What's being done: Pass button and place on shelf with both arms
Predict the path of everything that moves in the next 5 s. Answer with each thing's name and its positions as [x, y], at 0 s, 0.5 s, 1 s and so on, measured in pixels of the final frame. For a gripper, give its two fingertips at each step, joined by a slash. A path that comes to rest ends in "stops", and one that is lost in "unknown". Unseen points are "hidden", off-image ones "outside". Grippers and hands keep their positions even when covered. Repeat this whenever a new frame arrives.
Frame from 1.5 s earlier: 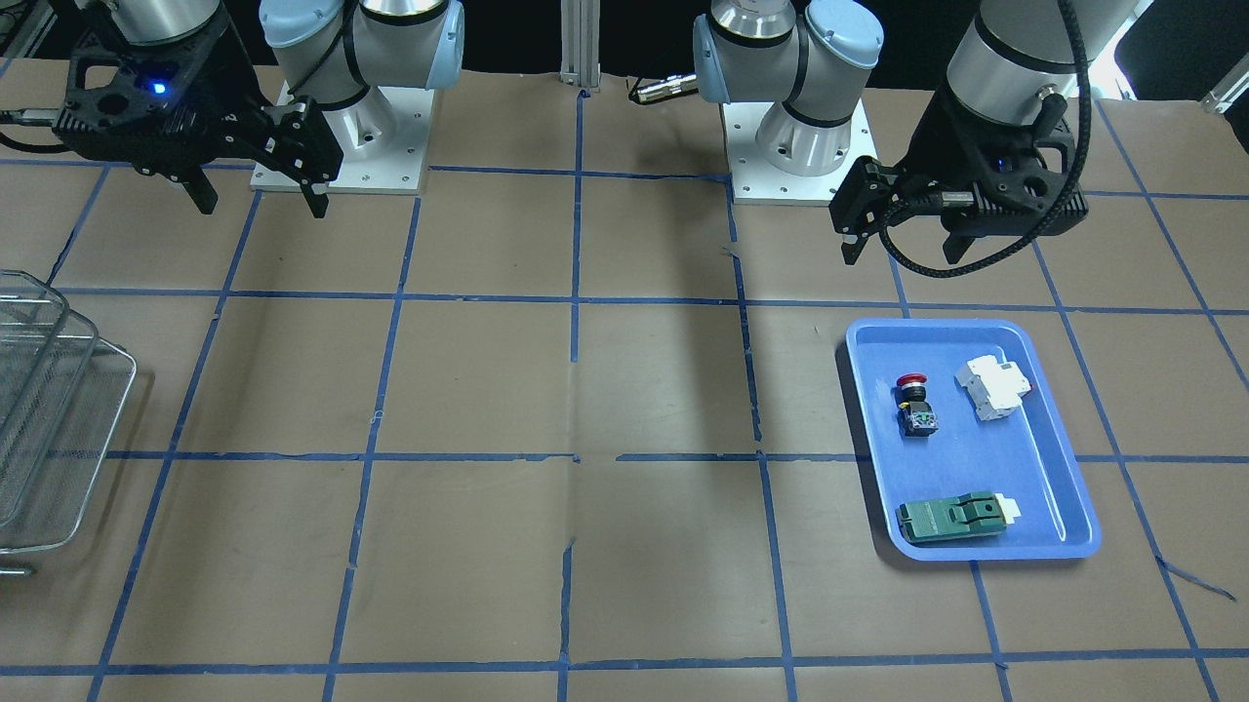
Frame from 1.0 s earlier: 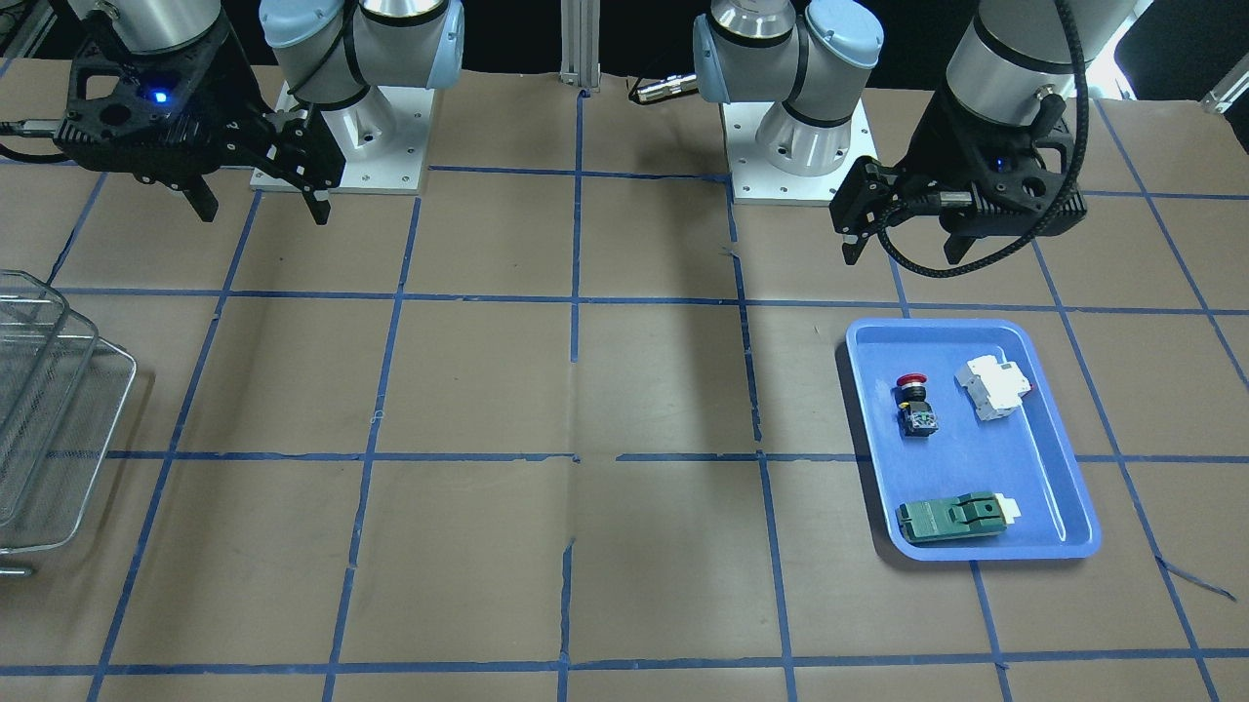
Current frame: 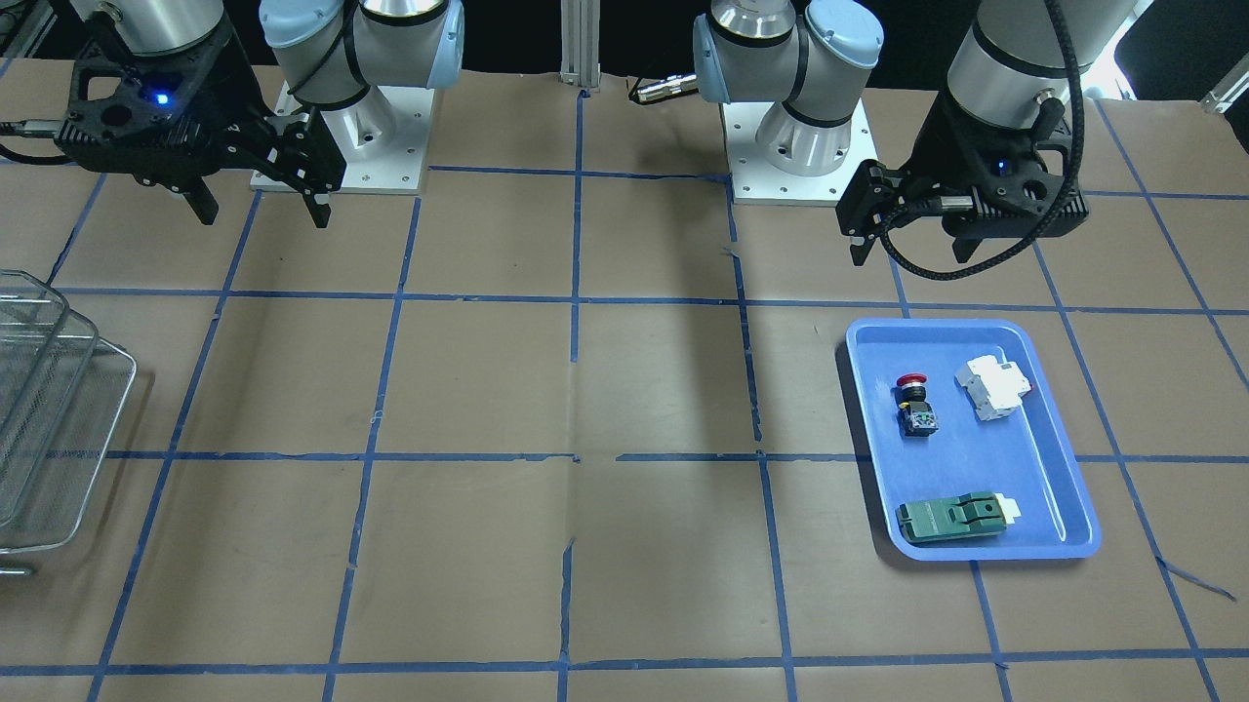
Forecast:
red-capped push button: [913, 404] [913, 404] [913, 404] [913, 404] [913, 404] [913, 404] [915, 404] [919, 404] [886, 388] [820, 358] [754, 329]
robot's left gripper: [955, 258]/[861, 261] [939, 265]/[846, 265] [957, 284]/[867, 276] [998, 342]/[924, 333] [976, 406]/[911, 397] [944, 404]/[884, 395] [934, 396]/[875, 389] [940, 394]/[891, 390] [923, 395]/[902, 393] [902, 373]/[882, 369] [776, 327]/[761, 318]

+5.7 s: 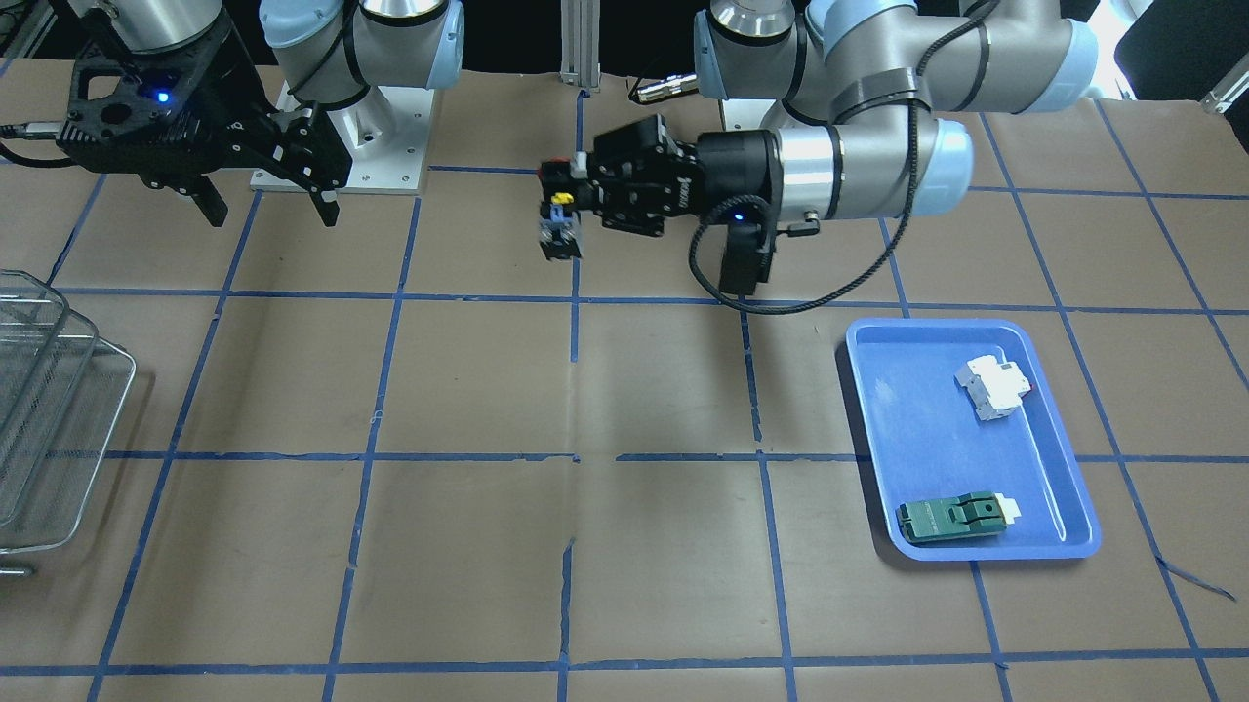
red-capped push button: [558, 211] [549, 202] [541, 193] [551, 193] [561, 193] [568, 195] [572, 194] [575, 191] [601, 265] [620, 309] [622, 287]
robot's left gripper: [544, 200]/[539, 178] [503, 162]/[502, 137] [531, 181]/[532, 157] [536, 180]/[537, 155] [537, 179]/[539, 154] [544, 182]/[546, 157] [547, 183]/[549, 157] [551, 182]/[552, 153] [594, 279]/[580, 255] [612, 316]/[589, 296] [630, 295]/[608, 275]
robot's right gripper: [326, 222]/[223, 222] [325, 222]/[222, 222] [321, 222]/[217, 222] [321, 221]/[218, 220] [321, 220]/[218, 219] [315, 220]/[211, 218] [291, 222]/[187, 220] [262, 254]/[193, 261] [272, 265]/[249, 286] [369, 218]/[335, 259] [383, 182]/[355, 241]

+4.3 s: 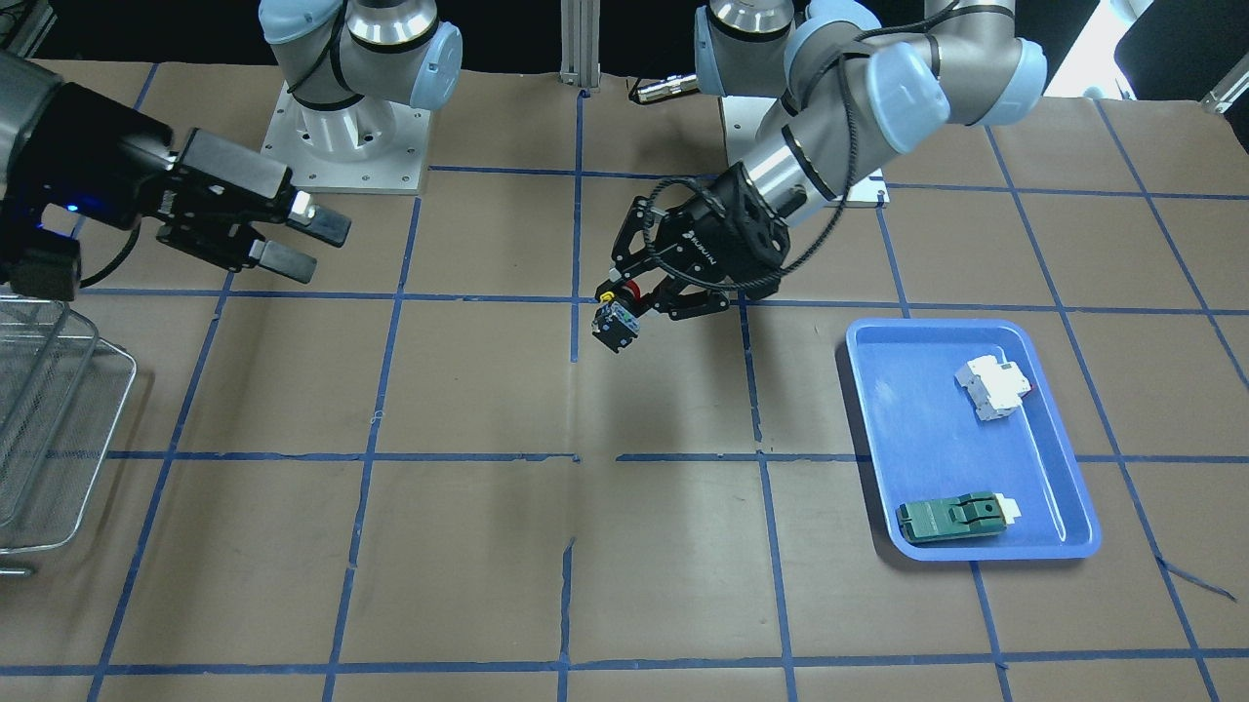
red-capped push button: [619, 318] [621, 296] [624, 274] [623, 249] [620, 223] [617, 198] [612, 188] stops
robot's left gripper: [615, 317]/[595, 296] [617, 299]/[594, 279] [644, 290]/[623, 269] [672, 253]/[653, 231] [658, 230]/[643, 209] [652, 214]/[639, 193] [648, 212]/[635, 191] stops
robot's right gripper: [336, 241]/[306, 274] [382, 189]/[353, 241] [385, 181]/[349, 249] [396, 172]/[348, 251] [404, 167]/[358, 240] [429, 208]/[392, 257] [465, 212]/[440, 248] [541, 179]/[508, 217] [577, 165]/[544, 219] [599, 158]/[564, 217] [607, 158]/[574, 214]

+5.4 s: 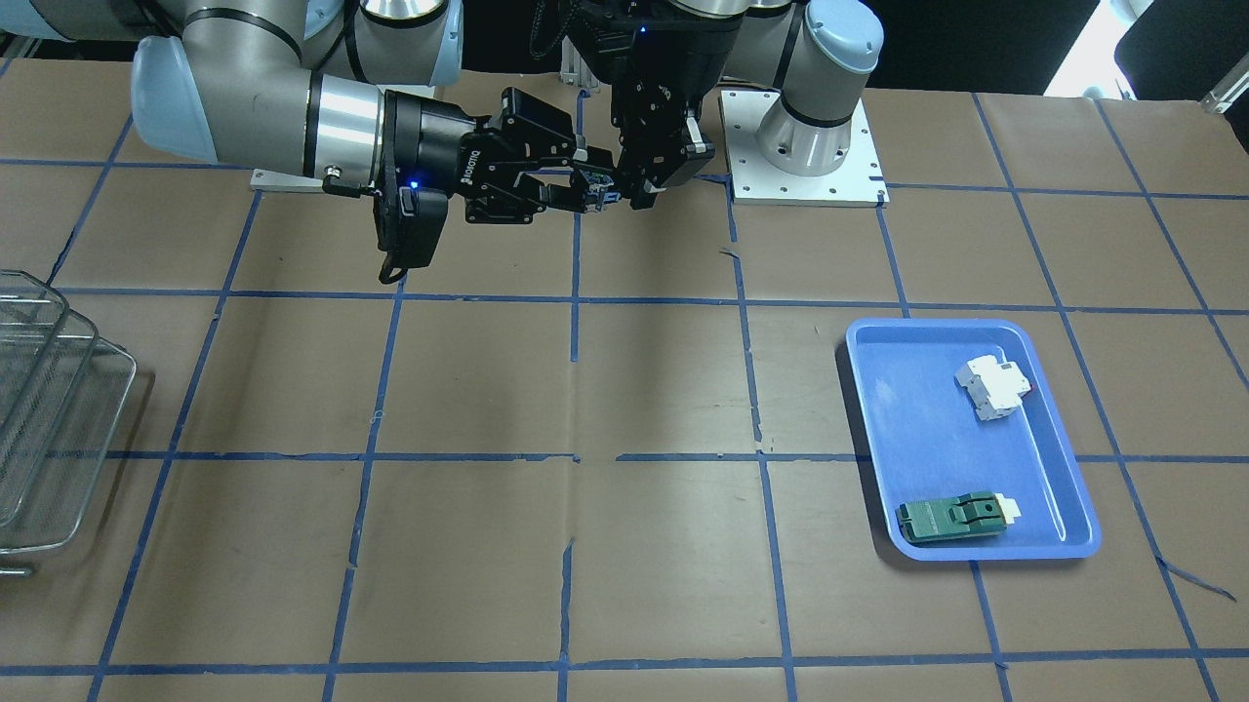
red-capped push button: [611, 187] [614, 189] [616, 190] [620, 193] [613, 198] [541, 248] hidden hidden hidden hidden [2, 326]
robot's left gripper: [638, 207]/[624, 185] [637, 208]/[623, 186] [636, 208]/[622, 187] [646, 216]/[614, 171] [660, 214]/[615, 154] [787, 224]/[716, 165] [934, 269]/[840, 222] [932, 289]/[837, 269] [916, 270]/[821, 259] [901, 261]/[810, 250] [906, 261]/[813, 251]
robot's right gripper: [610, 166]/[587, 202] [610, 168]/[590, 199] [609, 173]/[592, 198] [608, 177]/[594, 198] [603, 180]/[589, 201] [531, 230]/[511, 248] [334, 279]/[304, 287] [53, 260]/[13, 255] outside outside outside

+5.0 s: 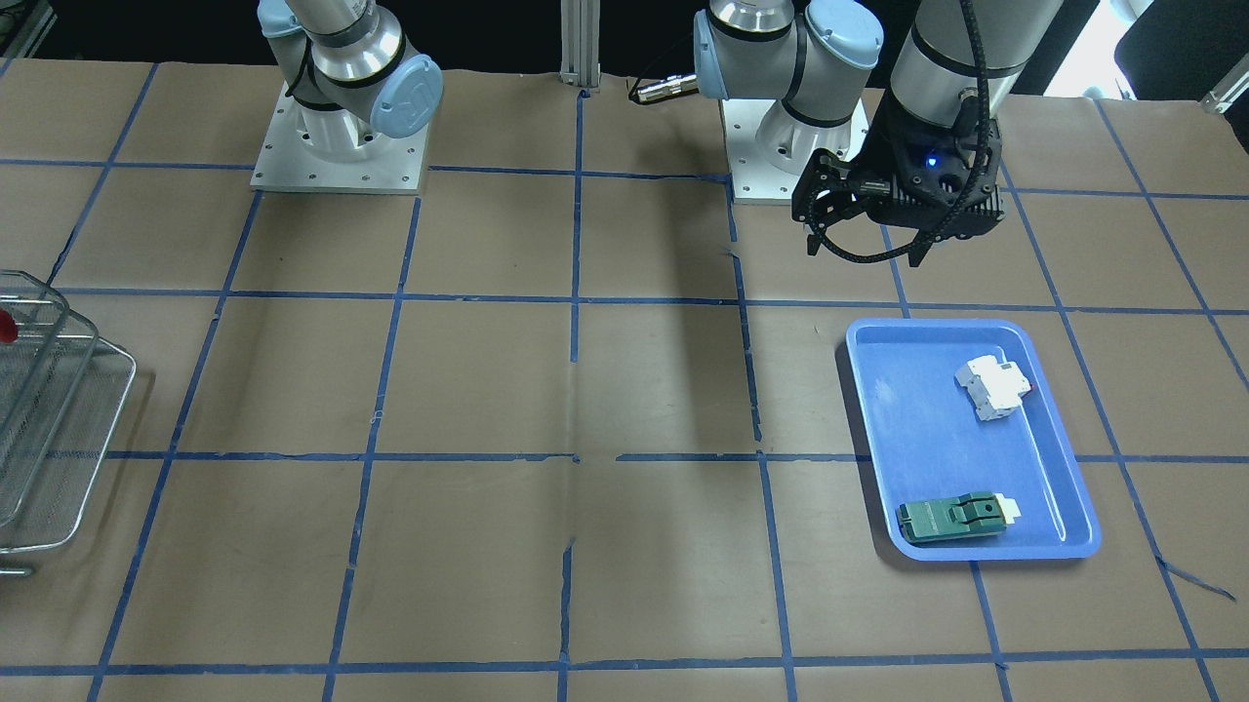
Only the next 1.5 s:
robot's right gripper: outside outside [102, 253]/outside [307, 265]/[203, 256]

